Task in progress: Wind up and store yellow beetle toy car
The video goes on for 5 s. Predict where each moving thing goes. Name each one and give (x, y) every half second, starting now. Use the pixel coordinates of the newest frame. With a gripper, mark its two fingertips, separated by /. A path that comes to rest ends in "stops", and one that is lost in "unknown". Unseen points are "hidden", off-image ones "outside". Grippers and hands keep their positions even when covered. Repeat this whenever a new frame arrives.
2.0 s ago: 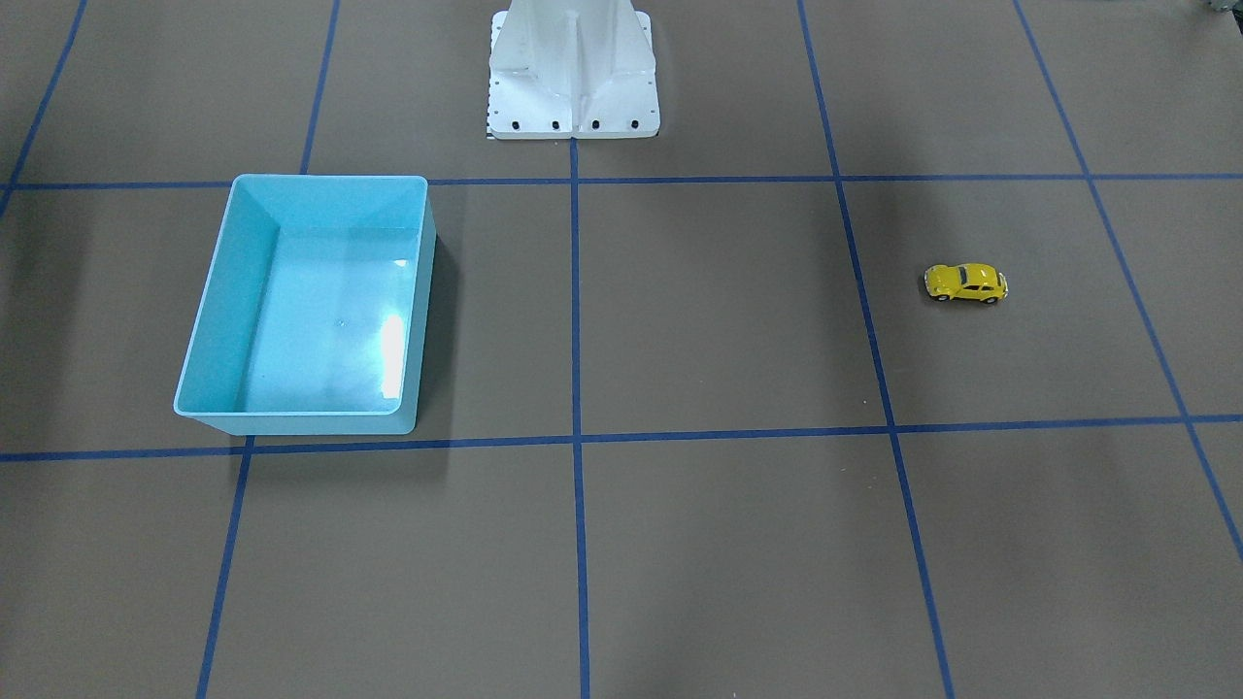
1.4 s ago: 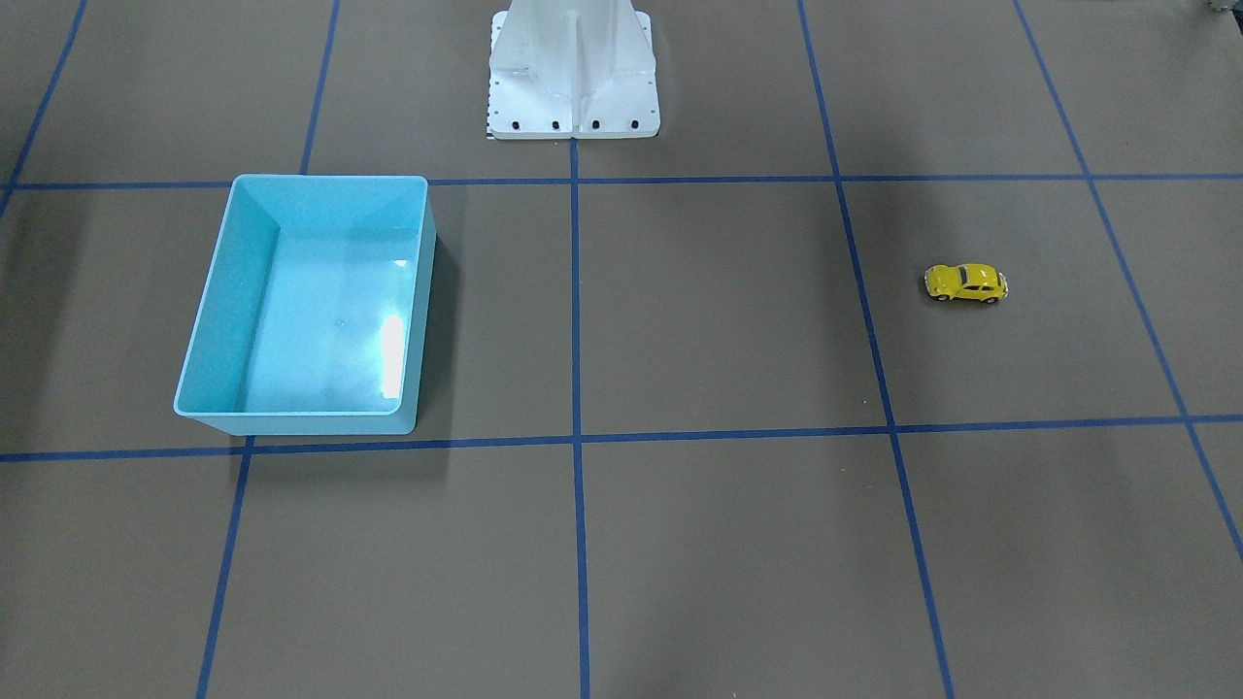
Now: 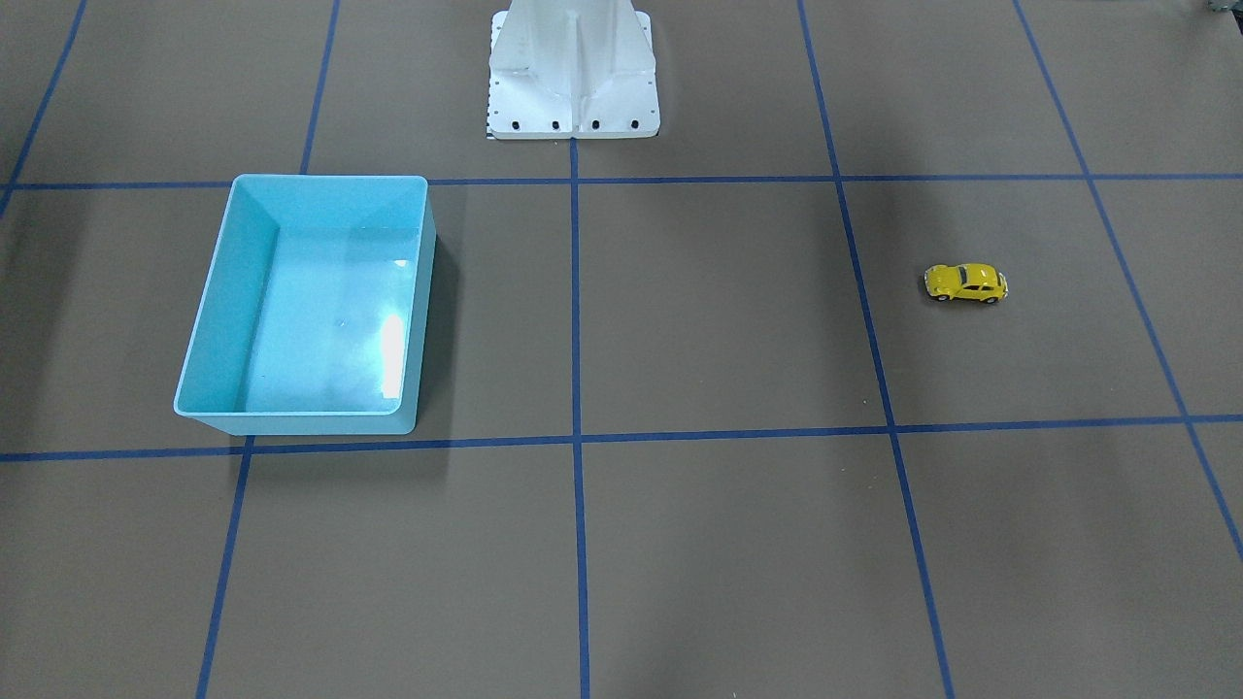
robot's left gripper: outside outside outside/(1175, 279) (1100, 304)/(1028, 276) (978, 265)/(918, 228) (941, 233)/(891, 193) (964, 246)/(936, 198) (953, 271)/(948, 217) (956, 285)/(951, 231) (962, 290)/(950, 238) (959, 300)/(946, 251)

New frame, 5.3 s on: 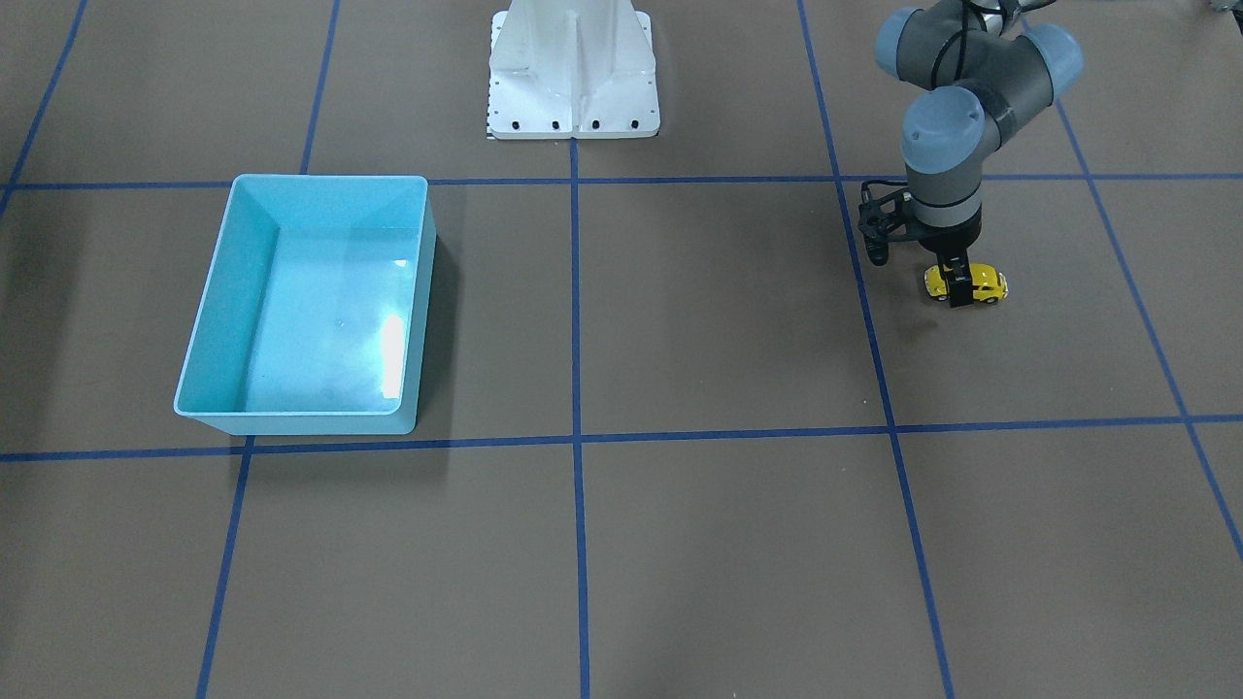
yellow beetle toy car: (965, 284) (958, 286) (929, 286) (887, 283) (858, 288) (844, 302) (831, 315) (835, 323) (844, 328) stops
robot's left gripper: (957, 303)/(946, 258) (949, 301)/(942, 271) (921, 304)/(915, 276) (869, 302)/(864, 273) (843, 299)/(838, 268) (818, 314)/(814, 282) (813, 330)/(809, 298) (820, 336)/(816, 305) (830, 342)/(826, 311) stops

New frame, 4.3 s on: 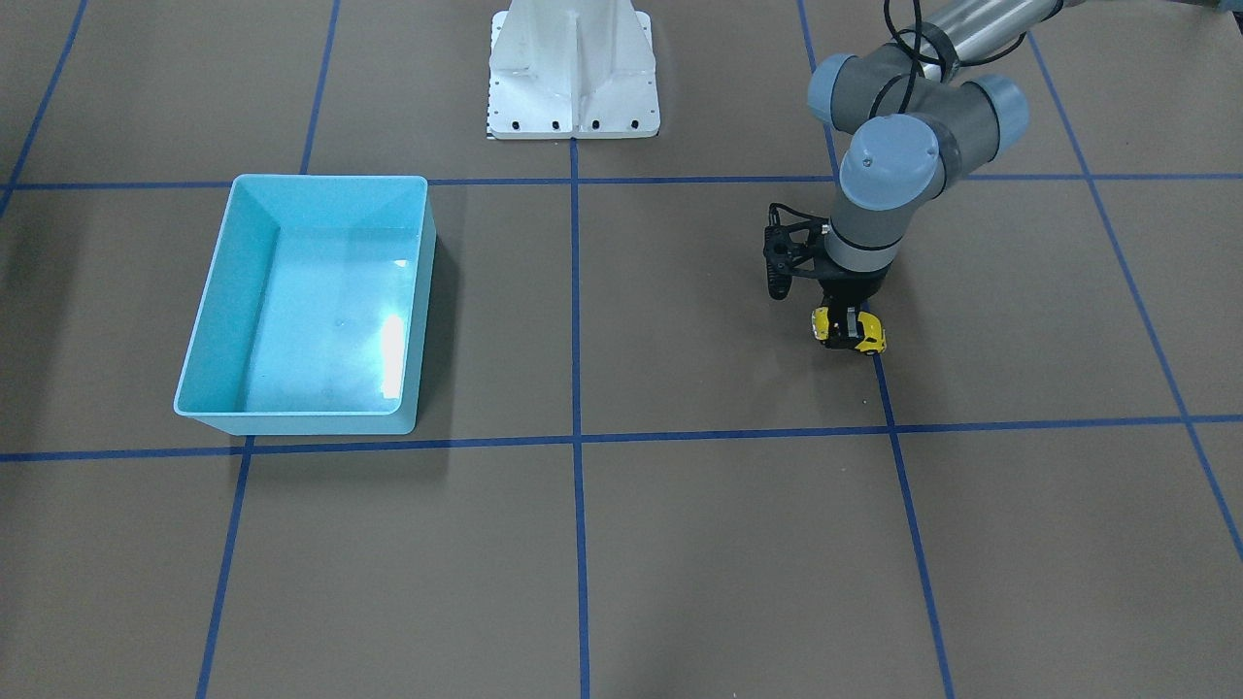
yellow beetle toy car: (849, 330) (850, 330) (852, 330) (864, 330) (885, 330) (906, 330) (922, 330) (937, 330) (952, 328) (966, 330) (977, 329)
robot's left gripper: (834, 344)/(830, 313) (836, 342)/(833, 311) (836, 342)/(834, 311) (845, 342)/(842, 311) (858, 341)/(855, 311) (884, 342)/(881, 312) (909, 344)/(905, 314) (918, 342)/(914, 312) (932, 341)/(928, 311) (948, 342)/(944, 312) (960, 339)/(957, 310)

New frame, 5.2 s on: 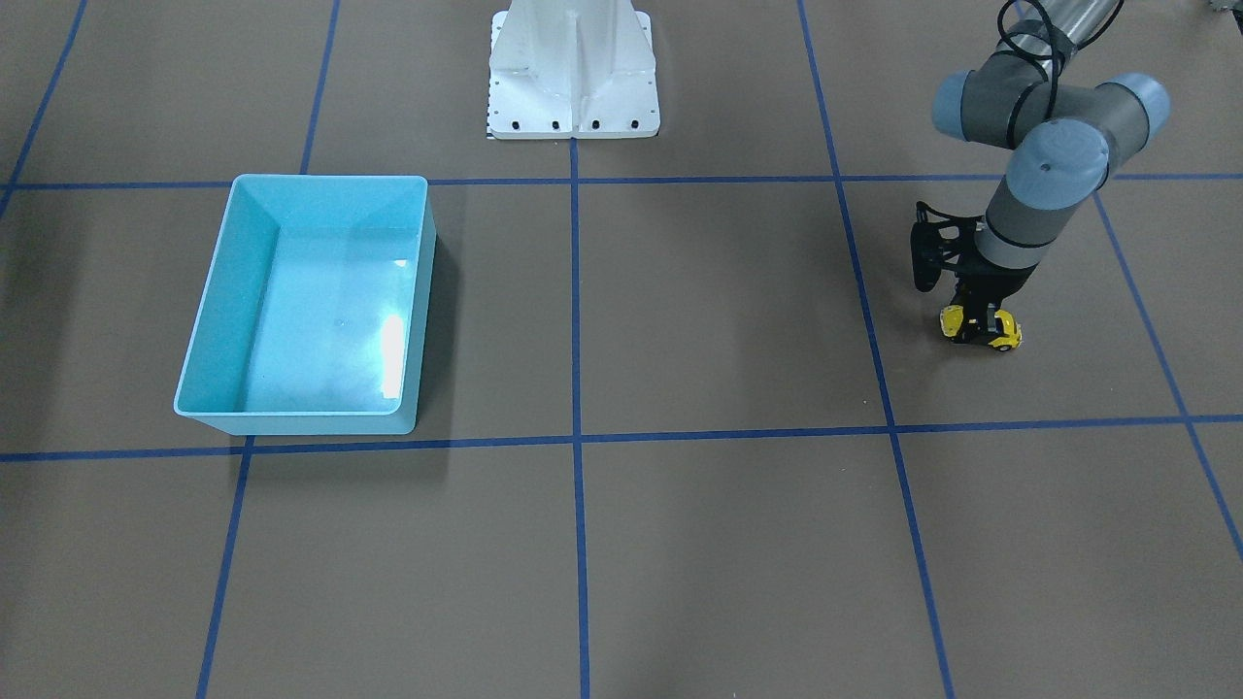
yellow beetle toy car: (981, 328) (986, 328) (992, 328) (878, 308) (590, 260) (493, 243) stops
robot's left gripper: (966, 340)/(963, 311) (989, 342)/(985, 312) (998, 343)/(994, 313) (1006, 354)/(998, 299) (1020, 358)/(1010, 302) (1065, 366)/(1039, 310) (1134, 352)/(1068, 311) (1212, 323)/(1136, 306) outside/(1202, 260) outside outside
robot's right gripper: outside outside outside outside outside outside outside outside outside outside (125, 250)/(23, 293)

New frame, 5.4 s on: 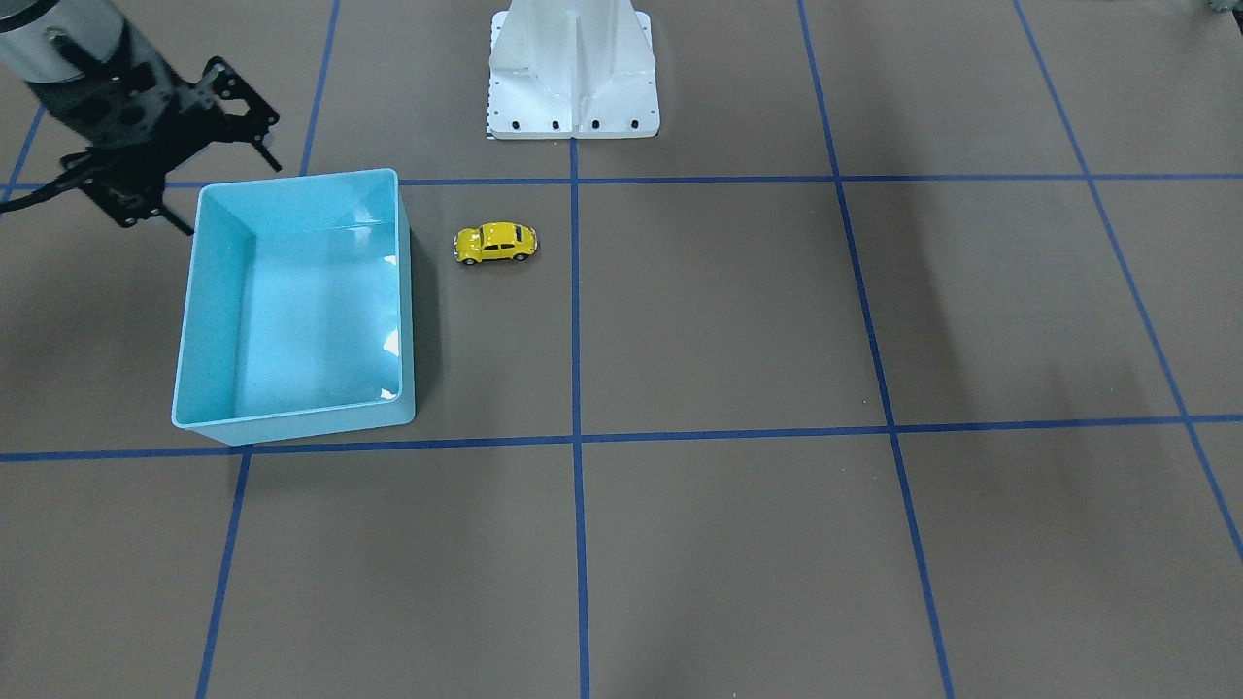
yellow beetle toy car: (495, 243) (495, 243) (495, 243) (495, 243) (495, 243) (495, 243) (495, 243) (495, 243) (510, 241) (505, 243) (443, 258)
robot's right gripper: (340, 159)/(276, 221) (442, 147)/(409, 209) (469, 176)/(457, 232) (489, 175)/(485, 228) (496, 196)/(495, 247) (507, 199)/(508, 248) (503, 200)/(504, 249) (502, 204)/(502, 253) (508, 219)/(509, 247) (540, 223)/(540, 246) (505, 240)/(502, 267)

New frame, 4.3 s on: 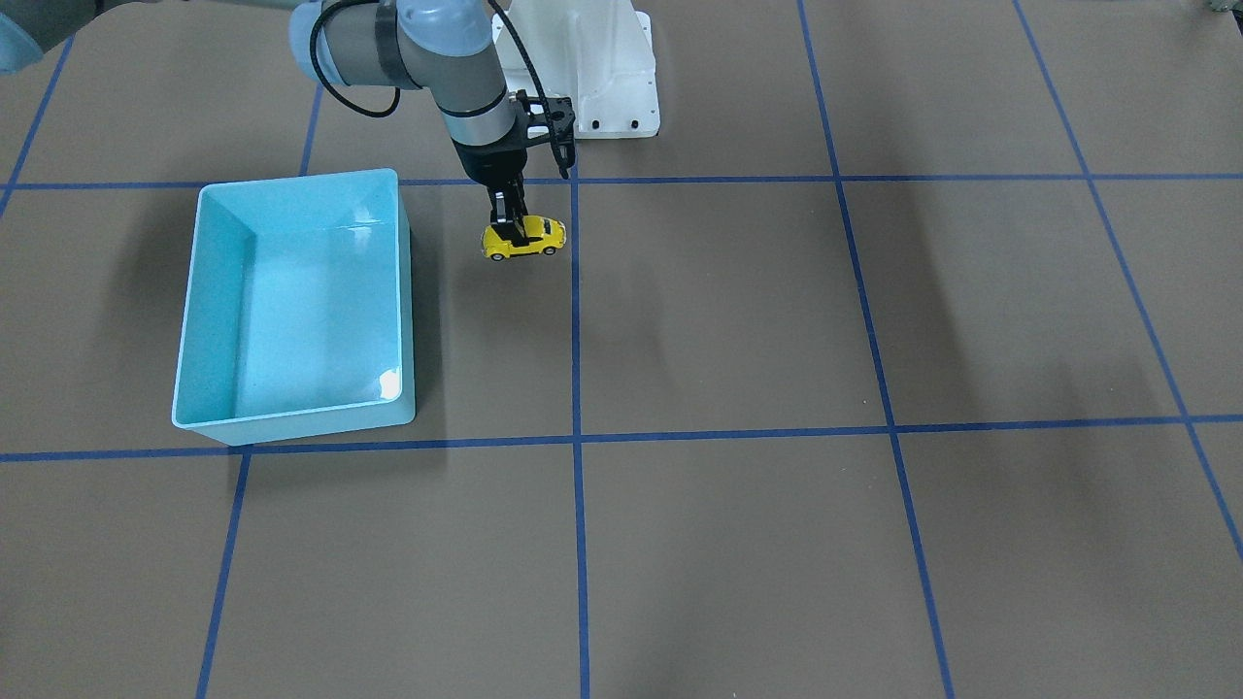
yellow beetle toy car: (524, 239) (462, 253) (400, 267) (348, 281) (323, 291) (311, 299) (322, 304) stops
robot's right gripper: (529, 222)/(530, 244) (534, 232)/(532, 257) (409, 255)/(407, 284) (334, 262)/(334, 289) (315, 279)/(316, 305) (323, 281)/(324, 307) (322, 259)/(324, 317) (269, 260)/(239, 329) (114, 298)/(17, 347) outside outside

